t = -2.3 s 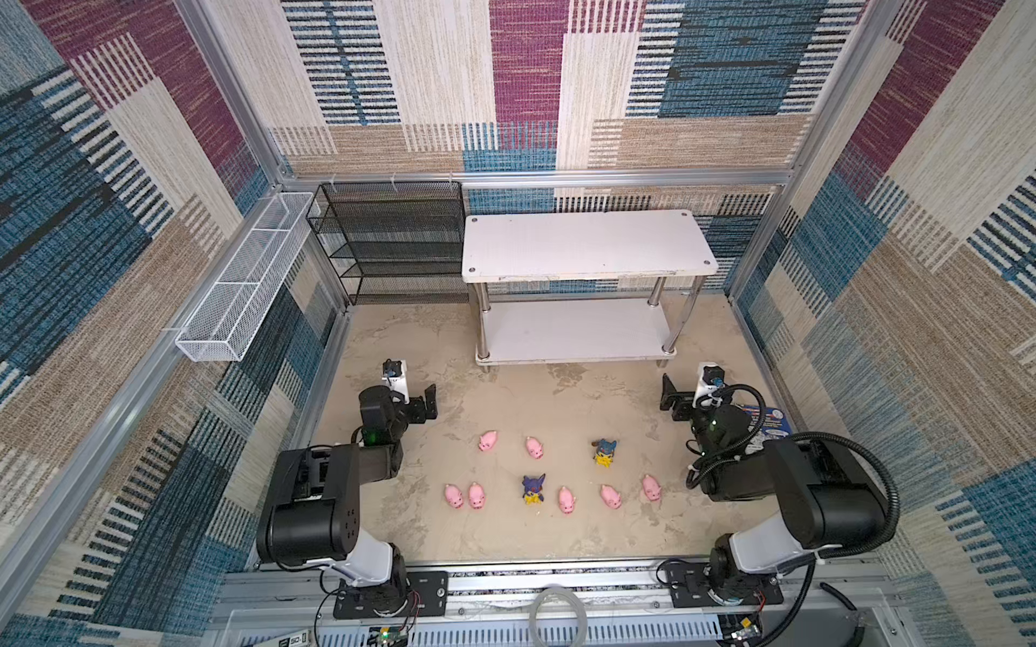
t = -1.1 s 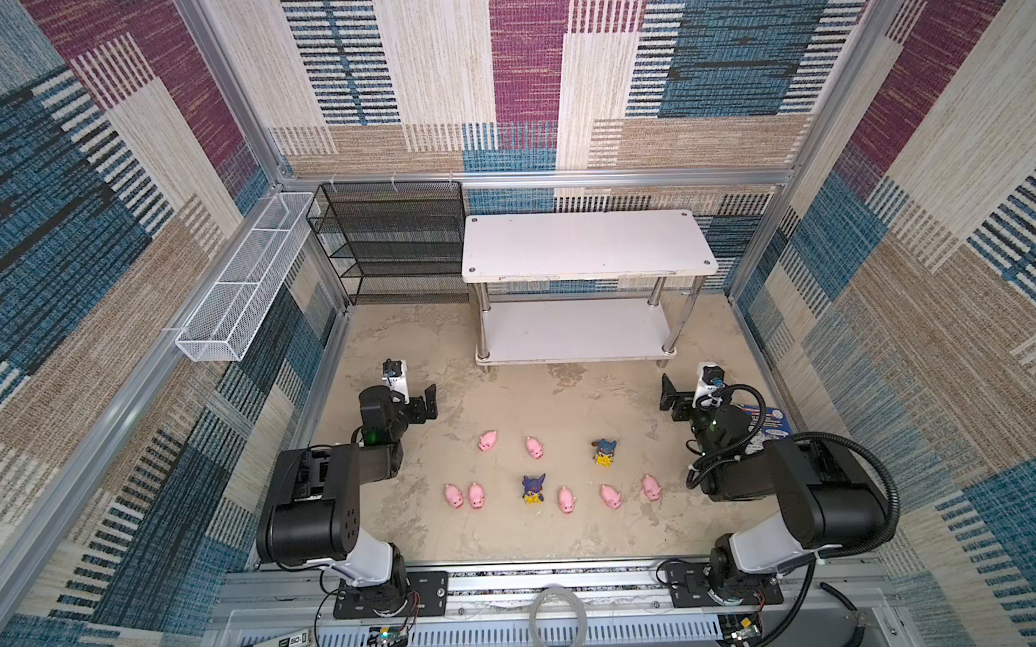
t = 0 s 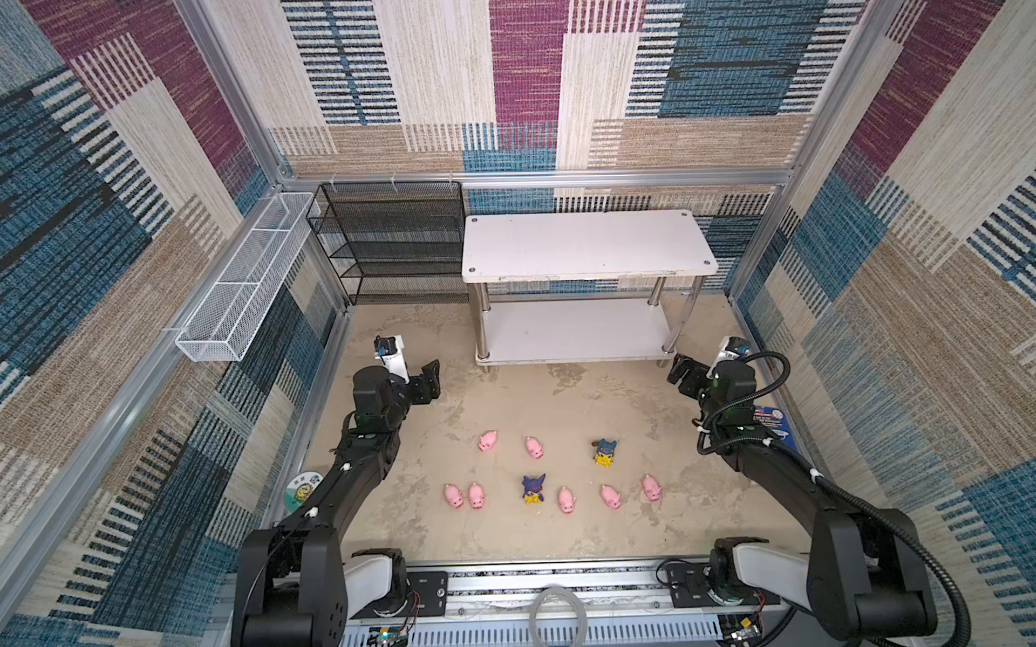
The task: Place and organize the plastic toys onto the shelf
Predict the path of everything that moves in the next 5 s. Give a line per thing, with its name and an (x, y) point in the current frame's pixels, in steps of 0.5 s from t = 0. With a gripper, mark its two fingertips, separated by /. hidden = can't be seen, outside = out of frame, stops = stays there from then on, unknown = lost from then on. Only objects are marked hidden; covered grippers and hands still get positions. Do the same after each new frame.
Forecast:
robot's left gripper: (406, 365)/(438, 363) (447, 380)/(480, 382) (474, 412)/(510, 421) (476, 427)/(514, 441) (468, 439)/(507, 452) (468, 439)/(507, 452) (472, 437)/(511, 450) (473, 437)/(512, 450) (474, 435)/(513, 448) (477, 433)/(516, 448) (493, 417)/(531, 437)
robot's right gripper: (678, 356)/(715, 373) (650, 386)/(682, 396) (599, 406)/(633, 406) (587, 437)/(623, 434) (585, 457)/(622, 455) (583, 455)/(617, 456) (583, 452)/(612, 453) (586, 453)/(606, 453) (587, 450)/(603, 450) (583, 438)/(600, 437) (574, 397)/(591, 395)

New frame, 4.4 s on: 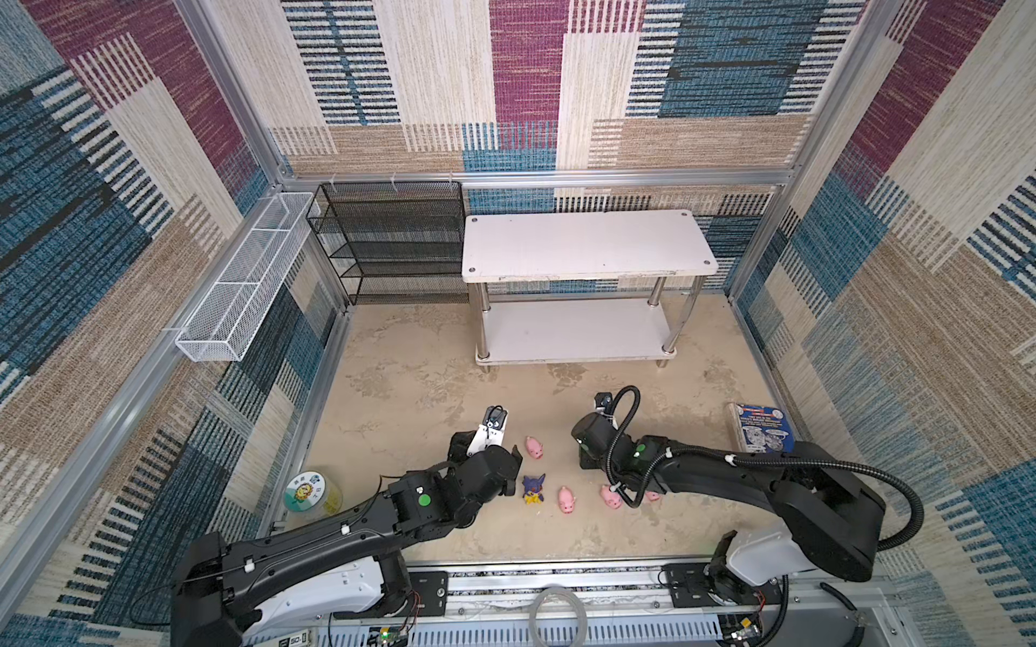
robot's left gripper: (476, 434)/(514, 448) (489, 422)/(527, 440) (512, 391)/(551, 417) (528, 351)/(569, 380) (530, 326)/(572, 352) (529, 331)/(570, 356) (528, 334)/(568, 358) (524, 335)/(564, 359) stops
robot's right gripper: (585, 442)/(601, 441) (576, 409)/(593, 407) (585, 341)/(604, 339) (599, 256)/(618, 254) (619, 229)/(637, 227) (634, 235)/(652, 234) (635, 236)/(653, 235) (632, 235)/(652, 234) (630, 236)/(651, 235) (624, 238)/(653, 237) (620, 236)/(663, 236)

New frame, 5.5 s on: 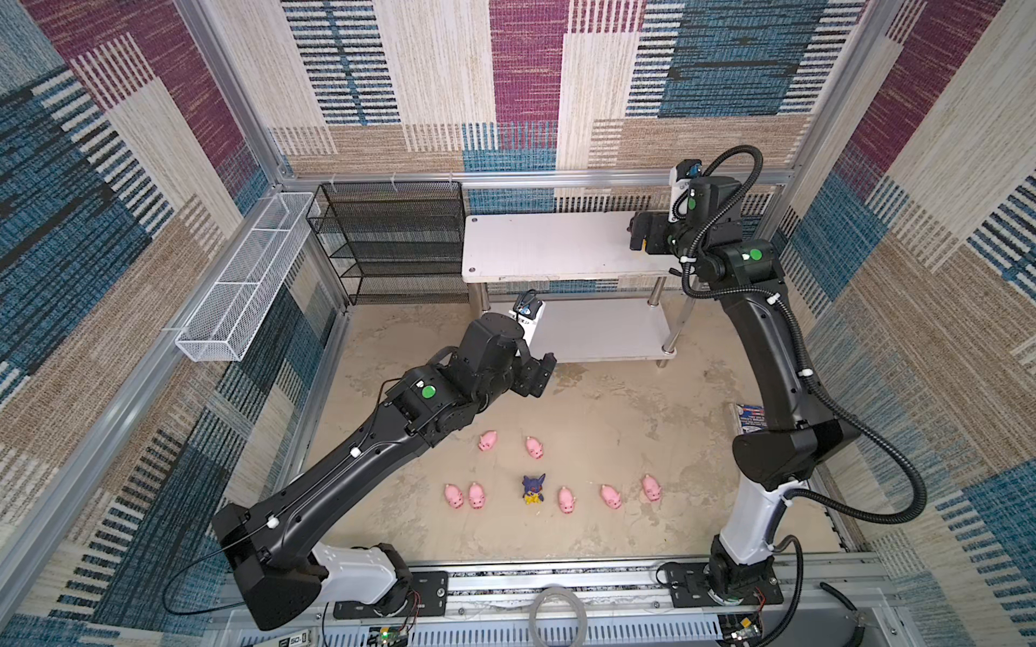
robot's left gripper: (507, 334)/(551, 356) (483, 356)/(528, 375) (472, 405)/(513, 417) (477, 438)/(515, 449) (487, 470)/(523, 483) (508, 480)/(542, 491) (522, 480)/(555, 490) (519, 481)/(551, 490) (522, 480)/(550, 486) (529, 480)/(545, 484) (534, 471)/(551, 476)
robot's right gripper: (633, 221)/(681, 222) (657, 250)/(707, 254) (654, 332)/(697, 336) (639, 377)/(679, 382) (635, 397)/(674, 400) (637, 394)/(675, 397) (635, 394)/(673, 396) stops

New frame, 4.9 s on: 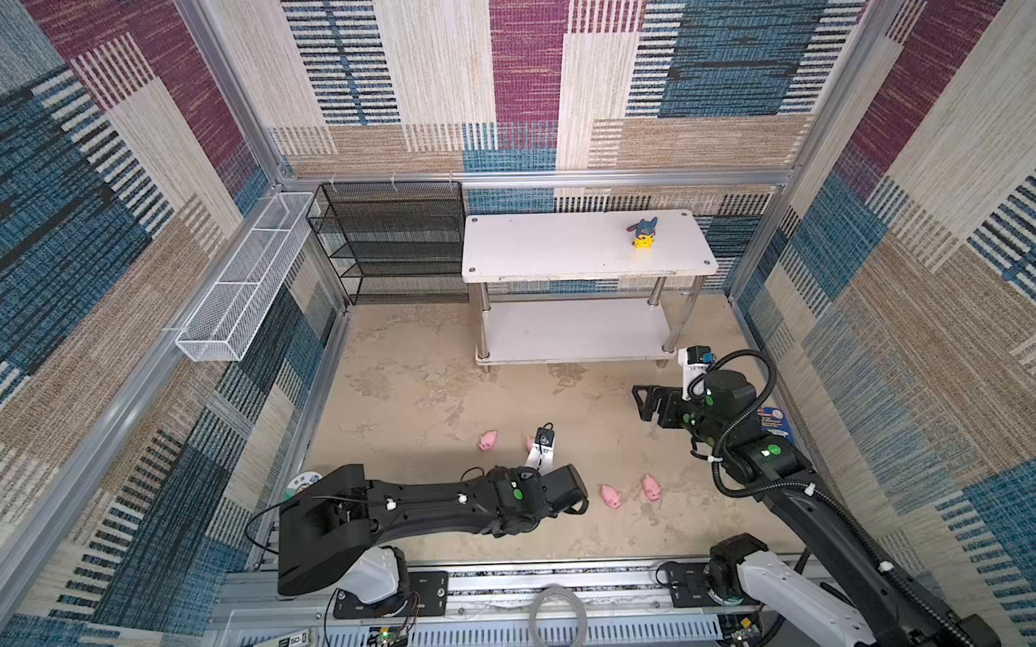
robot's left gripper: (532, 477)/(549, 481) (527, 404)/(546, 409) (534, 300)/(554, 307) (525, 247)/(544, 252) (513, 237)/(532, 242) stops
robot's right gripper: (633, 389)/(672, 392) (630, 367)/(669, 368) (613, 334)/(651, 332) (615, 322)/(654, 320) (611, 329)/(651, 328) stops

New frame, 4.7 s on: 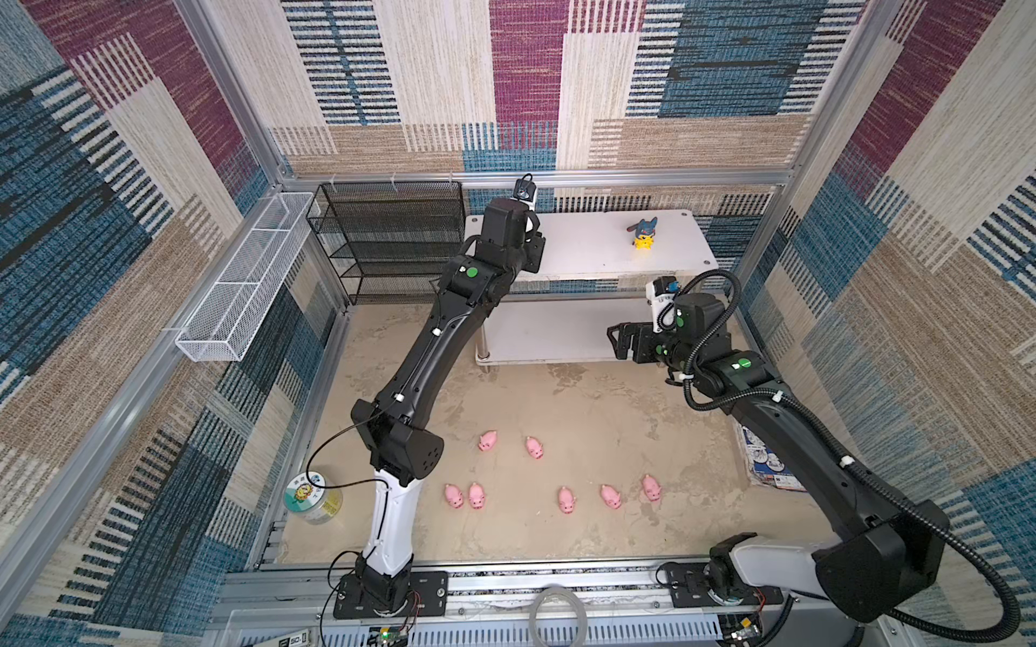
robot's left gripper: (516, 231)/(534, 236) (515, 233)/(532, 237) (513, 233)/(532, 238) (511, 236)/(534, 241) (511, 233)/(531, 239) (517, 231)/(527, 234) (517, 223)/(520, 224) (516, 222)/(519, 223) (511, 227)/(514, 228) (511, 240)/(514, 241) (516, 277)/(519, 278)

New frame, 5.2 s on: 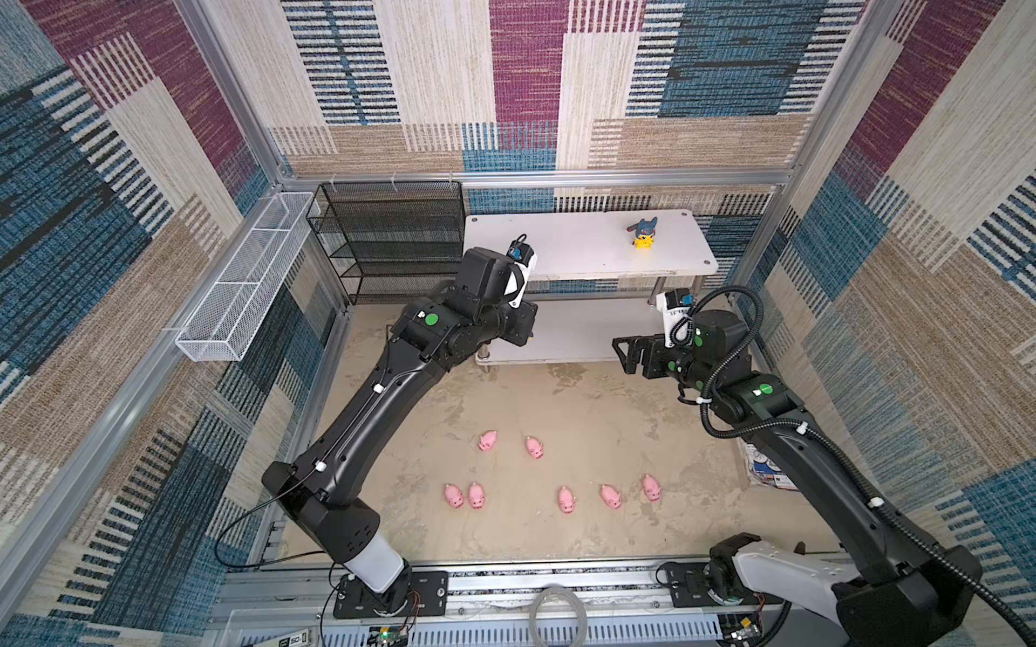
yellow toy with purple hood: hidden (531, 382) (542, 411) (544, 415) (545, 419) (545, 435) (547, 440) (567, 433) (600, 418) stops
robot's left gripper: (524, 310)/(527, 311) (540, 363)/(543, 364) (552, 396)/(555, 397) (556, 395)/(559, 396) (557, 392)/(562, 395) (557, 389)/(564, 393) (536, 419)/(550, 427) (546, 430)/(561, 438) (551, 435)/(555, 437) (548, 424)/(562, 430) (540, 410)/(556, 416)
robot's right gripper: (613, 342)/(652, 339) (617, 366)/(656, 363) (618, 372)/(657, 370) (617, 372)/(657, 371) (618, 372)/(658, 370) (619, 371)/(658, 370) (616, 380)/(654, 379) (616, 385)/(654, 384) (615, 387)/(653, 386) (606, 409)/(642, 415) (601, 403)/(631, 419)

